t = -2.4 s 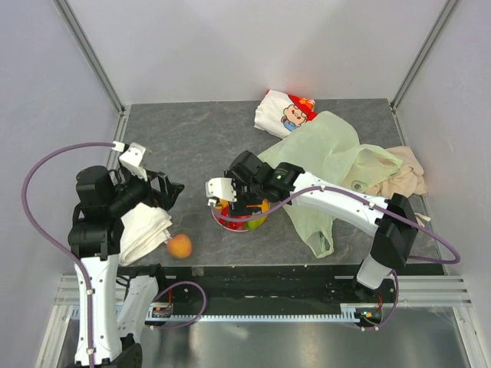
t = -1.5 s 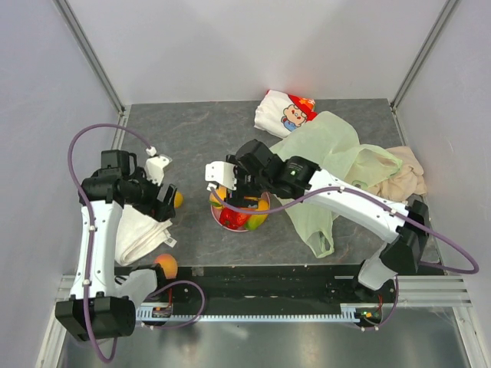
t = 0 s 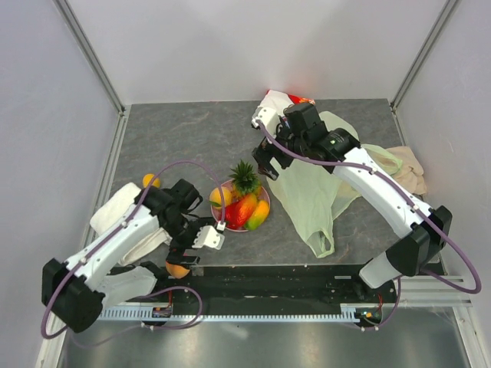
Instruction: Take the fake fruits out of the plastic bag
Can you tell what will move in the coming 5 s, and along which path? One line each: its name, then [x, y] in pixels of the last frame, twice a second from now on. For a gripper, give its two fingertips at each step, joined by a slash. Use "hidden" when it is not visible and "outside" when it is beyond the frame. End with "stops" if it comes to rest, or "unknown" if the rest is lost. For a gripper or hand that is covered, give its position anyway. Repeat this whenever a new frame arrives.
peach: [177, 267] [172, 263] [161, 261] [153, 258] [158, 257] [156, 256] [155, 259] [160, 257] [184, 232] [211, 202] [223, 198]
robot's left gripper: [200, 242]/[190, 268] [188, 257]/[177, 280] [182, 250]/[170, 272] [190, 239]/[190, 239] [163, 192]/[180, 207] [145, 247]/[165, 258] [141, 248]/[161, 259] [148, 258]/[160, 264] [169, 224]/[180, 229] [202, 205]/[210, 211] [214, 200]/[222, 205]
robot's right gripper: [259, 170]/[273, 148] [252, 164]/[266, 143] [251, 162]/[265, 141] [252, 162]/[265, 141] [251, 160]/[266, 139] [249, 162]/[263, 141] [241, 162]/[254, 143] [244, 161]/[257, 142] [248, 158]/[261, 139] [255, 152]/[269, 133] [258, 148]/[273, 128]

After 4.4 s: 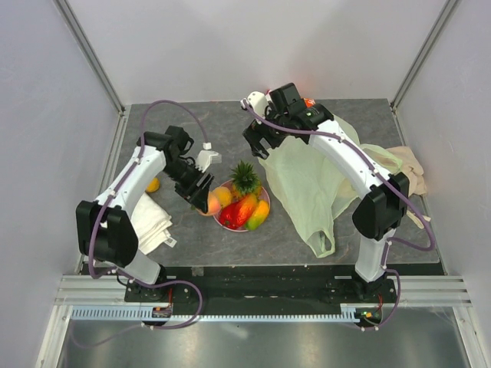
peach: [209, 203] [221, 198] [226, 196] [226, 196] [222, 200] [193, 225] [179, 250] [197, 262] [205, 268] hidden hidden
robot's left gripper: [198, 204]/[207, 211] [212, 200]/[220, 206] [217, 198]/[225, 203] [216, 198]/[225, 204] [214, 197]/[227, 205] [211, 197]/[225, 206] [165, 220]/[173, 243] [192, 233]/[183, 257] [216, 254]/[201, 275] [214, 262]/[200, 278] [213, 260]/[200, 276]

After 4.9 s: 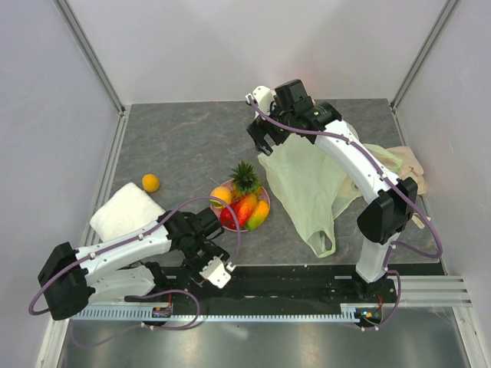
robot's left gripper: [214, 262]/[200, 277] [214, 214]/[216, 234] [219, 184]/[230, 197] [223, 188]/[235, 198] [223, 191]/[235, 201] [221, 190]/[237, 203] [220, 187]/[237, 200] [195, 173]/[217, 185] [140, 173]/[163, 175] [142, 179]/[162, 181] [150, 180]/[163, 181]

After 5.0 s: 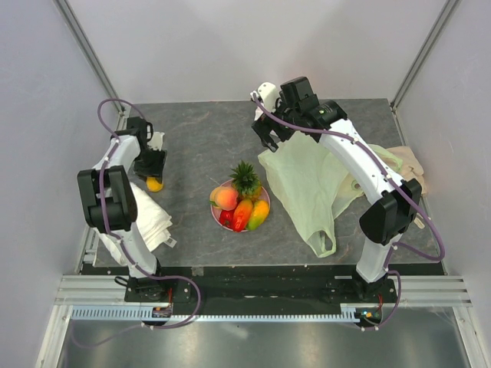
small yellow citrus fruit: [155, 182] [205, 192] [232, 203] [236, 196] [239, 195] [242, 198] [249, 206] [260, 218] [298, 254] [323, 268] [326, 268]
red-orange mango: [242, 215] [242, 215] [242, 215] [242, 215] [242, 215] [242, 220] [242, 233] [243, 246] [249, 258] [241, 263] [243, 262]
robot's left gripper: [149, 180]/[161, 182] [203, 175]/[211, 183] [227, 199]/[232, 210] [230, 187]/[236, 200] [233, 186]/[239, 198] [234, 187]/[239, 199] [234, 188]/[240, 202] [230, 182]/[239, 204] [226, 174]/[237, 198] [179, 160]/[203, 171] [158, 150]/[185, 155]
robot's right gripper: [264, 144]/[280, 124] [265, 145]/[281, 125] [267, 144]/[284, 125] [270, 144]/[287, 125] [272, 144]/[289, 125] [272, 144]/[289, 126] [272, 144]/[289, 126] [272, 144]/[289, 126] [277, 150]/[293, 130] [262, 230]/[260, 203] [222, 276]/[233, 251]

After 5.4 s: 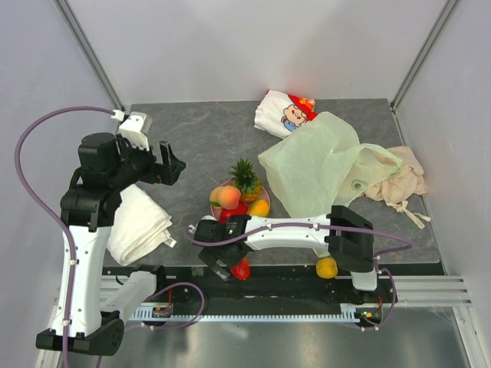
red-orange mango: [239, 262] [241, 257] hidden hidden hidden hidden [242, 209] [243, 212] stops
robot's left gripper: [157, 157]/[184, 163] [162, 164]/[187, 171] [165, 150]/[190, 158] [162, 143]/[186, 148] [161, 143]/[184, 147] [163, 143]/[186, 148] [165, 143]/[187, 148] [166, 144]/[188, 149] [219, 201]/[222, 222] [231, 252]/[226, 267] [244, 239]/[240, 256]
robot's right gripper: [226, 273]/[243, 252] [240, 264]/[248, 253] [255, 223]/[250, 206] [266, 200]/[254, 190] [259, 201]/[246, 192] [255, 204]/[242, 195] [261, 206]/[239, 191] [268, 206]/[246, 190] [311, 208]/[303, 180] [334, 240]/[325, 215] [338, 268]/[317, 252]

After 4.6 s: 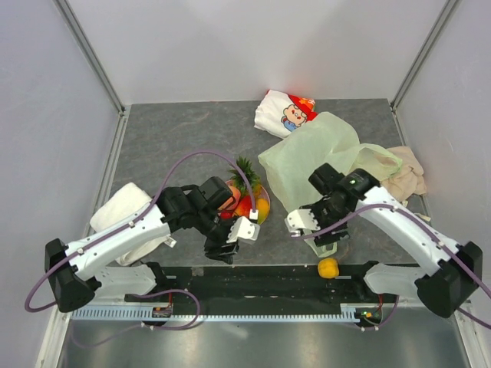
small yellow citrus fruit: [328, 268] hidden hidden [326, 267] [273, 216] [262, 209] [251, 203] [244, 199] hidden hidden [277, 197]
pale green plastic bag: [325, 173] [325, 173] [325, 173] [325, 173] [324, 158] stops
robot's left gripper: [237, 247]/[232, 263] [243, 238]/[240, 255] [239, 229]/[238, 246] [227, 227]/[228, 244] [220, 231]/[223, 244] [214, 211]/[221, 221] [218, 212]/[224, 223] [219, 214]/[225, 224] [219, 214]/[225, 224] [220, 214]/[226, 225] [221, 203]/[229, 219]
robot's right gripper: [330, 243]/[319, 223] [336, 268]/[315, 255] [337, 273]/[315, 265] [329, 266]/[314, 261] [274, 220]/[266, 206] [246, 204]/[243, 189] [244, 202]/[241, 187] [246, 206]/[242, 188] [247, 209]/[241, 184] [258, 208]/[254, 180] [284, 212]/[283, 186]

